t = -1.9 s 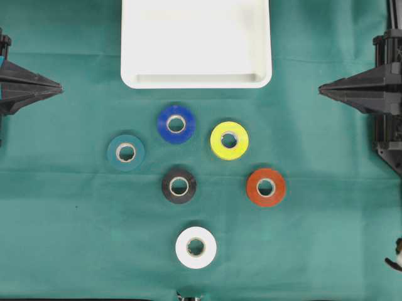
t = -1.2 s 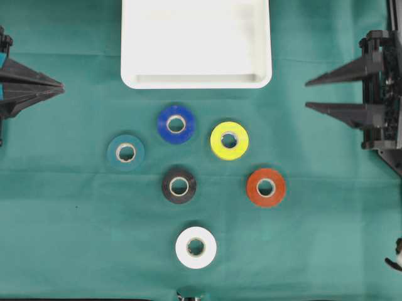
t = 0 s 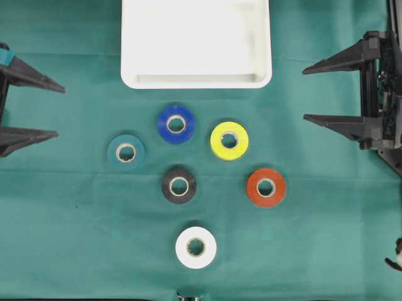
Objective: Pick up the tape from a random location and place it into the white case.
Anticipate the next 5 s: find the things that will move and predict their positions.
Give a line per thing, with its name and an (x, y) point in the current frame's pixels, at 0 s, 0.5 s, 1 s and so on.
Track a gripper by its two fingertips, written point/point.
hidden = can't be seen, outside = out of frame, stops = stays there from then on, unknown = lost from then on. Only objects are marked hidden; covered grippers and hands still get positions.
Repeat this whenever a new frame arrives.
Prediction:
robot's left gripper: (68, 85)/(57, 142) (71, 92)/(57, 149) (98, 96)/(85, 153) (101, 107)/(88, 162) (110, 119)/(100, 170) (110, 124)/(101, 173) (115, 125)/(105, 174) (118, 131)/(109, 178) (125, 144)/(115, 187) (126, 146)/(117, 187) (128, 146)/(119, 186)

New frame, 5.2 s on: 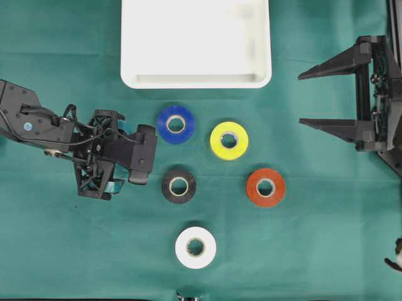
robot's left gripper: (128, 145)/(120, 185) (129, 146)/(122, 184) (126, 161)/(124, 169) (126, 162)/(124, 170) (125, 160)/(123, 169) (128, 157)/(125, 167) (118, 147)/(116, 158) (114, 142)/(111, 155) (114, 142)/(111, 154) (115, 138)/(112, 150) (121, 81)/(121, 93)

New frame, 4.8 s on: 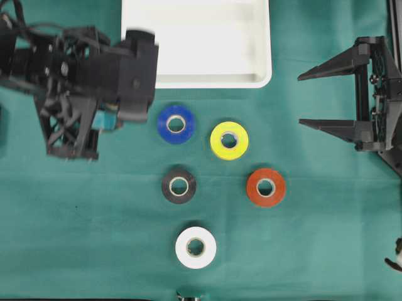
teal tape roll: hidden (112, 26) (108, 13) (146, 9) (194, 7) (205, 5) (201, 11) (193, 22) (189, 32) (187, 38) (187, 40)
robot's left gripper: (120, 112)/(118, 124) (112, 36)/(113, 48) (105, 20)/(107, 32) (140, 22)/(141, 33) (201, 13)/(202, 25) (206, 12)/(206, 23) (206, 13)/(206, 24) (200, 32)/(201, 42) (193, 40)/(193, 48) (193, 45)/(193, 53) (192, 36)/(194, 62)

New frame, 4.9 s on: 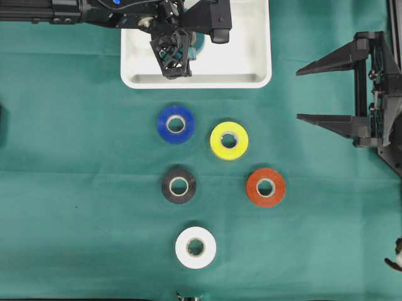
robot's left gripper: (193, 41)/(194, 58) (194, 29)/(197, 67) (192, 20)/(195, 62) outside/(195, 48) outside/(193, 43) (192, 42)/(189, 93) (194, 70)/(188, 121) (156, 59)/(151, 113) (75, 30)/(73, 91) (40, 40)/(39, 98) (41, 54)/(41, 107)

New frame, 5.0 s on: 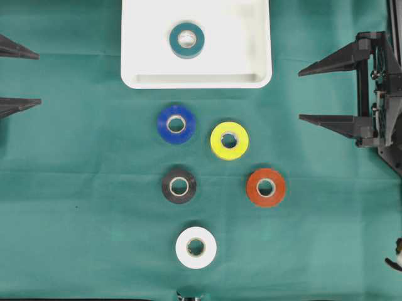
robot's right gripper: (303, 122)/(301, 68) (303, 122)/(301, 68) (306, 138)/(300, 84) (312, 170)/(299, 116) (312, 170)/(299, 117) (281, 179)/(268, 125) (233, 202)/(219, 146) (188, 223)/(173, 167) (177, 226)/(162, 170) (175, 224)/(163, 171) (180, 220)/(172, 170)

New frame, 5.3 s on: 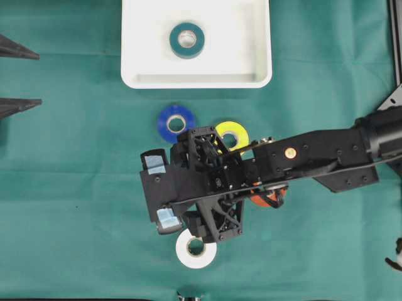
black tape roll: hidden hidden hidden hidden (179, 186) (179, 186) (179, 186) (179, 186) (179, 185) (176, 182) (172, 181)
robot's right gripper: (183, 219)/(176, 169) (184, 219)/(176, 169) (184, 219)/(177, 170) (185, 218)/(180, 172) (186, 218)/(183, 175) (183, 219)/(180, 178) (182, 221)/(178, 182) (179, 208)/(177, 195) (179, 208)/(177, 195) (176, 206)/(175, 192) (175, 206)/(173, 190)

